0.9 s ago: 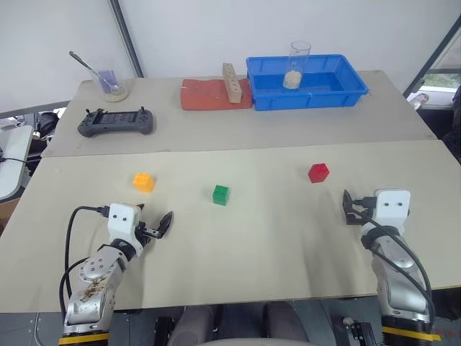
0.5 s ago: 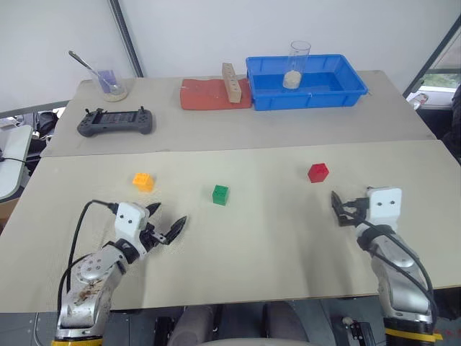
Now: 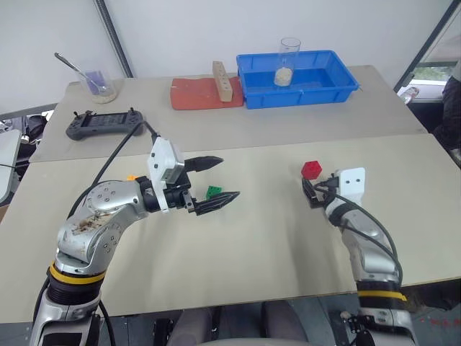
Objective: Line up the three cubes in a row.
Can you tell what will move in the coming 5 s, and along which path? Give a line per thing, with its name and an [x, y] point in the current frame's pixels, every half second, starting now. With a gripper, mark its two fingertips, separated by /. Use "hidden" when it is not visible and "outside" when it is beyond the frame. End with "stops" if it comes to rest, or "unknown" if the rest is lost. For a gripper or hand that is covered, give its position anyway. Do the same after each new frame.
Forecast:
red cube: [311, 170] [313, 170] [301, 207] [294, 235] [307, 229] [307, 229] [305, 228] [313, 231] stops
green cube: [214, 195] [215, 195] [216, 195] [217, 195] [221, 195] [221, 195] [218, 195] [226, 193] [227, 192] [252, 217] [273, 232]
yellow cube: [135, 185] [137, 184] [138, 184] [139, 184] [144, 182] [143, 182] [140, 183] [149, 179] stops
left gripper: [224, 159]/[240, 192] [225, 157]/[241, 190] [224, 188]/[232, 226] [224, 215]/[224, 257] [225, 221]/[225, 264] [226, 223]/[227, 265] [196, 187]/[213, 217] [202, 193]/[226, 210] [221, 187]/[234, 194] [249, 210]/[256, 223] [272, 222]/[275, 240]
right gripper: [303, 178]/[333, 174] [300, 168]/[321, 167] [290, 212]/[301, 200] [286, 247]/[288, 227] [302, 243]/[302, 219] [320, 247]/[313, 217] [328, 216]/[332, 182] [278, 218]/[285, 178] [278, 216]/[287, 177] [289, 222]/[296, 184] [300, 229]/[306, 191]

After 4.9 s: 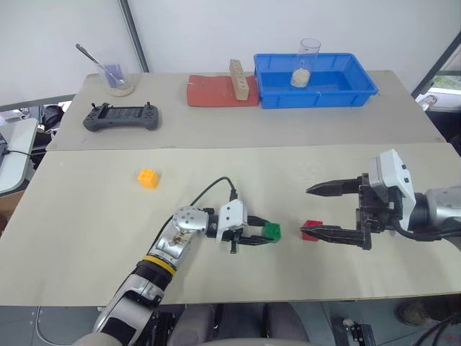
green cube: [272, 232] [277, 230] [283, 228] stops
yellow cube: [148, 179] [148, 179] [148, 179] [144, 181] [143, 181] [145, 180] [144, 180] [175, 189] [219, 208] [250, 225] [251, 223]
left gripper: [271, 223]/[274, 241] [277, 221]/[280, 238] [283, 219]/[286, 236] [271, 216]/[273, 246] [209, 203]/[224, 229] [143, 182]/[170, 196] [130, 176]/[154, 182] [168, 185]/[184, 194] [216, 202]/[224, 217] [250, 216]/[254, 235] [256, 211]/[256, 244]
right gripper: [299, 228]/[305, 191] [303, 229]/[310, 192] [307, 230]/[315, 194] [306, 228]/[314, 191] [294, 217]/[302, 181] [282, 206]/[289, 172] [278, 203]/[285, 169] [283, 211]/[289, 176] [288, 219]/[294, 183] [292, 223]/[297, 186] [292, 223]/[297, 186]

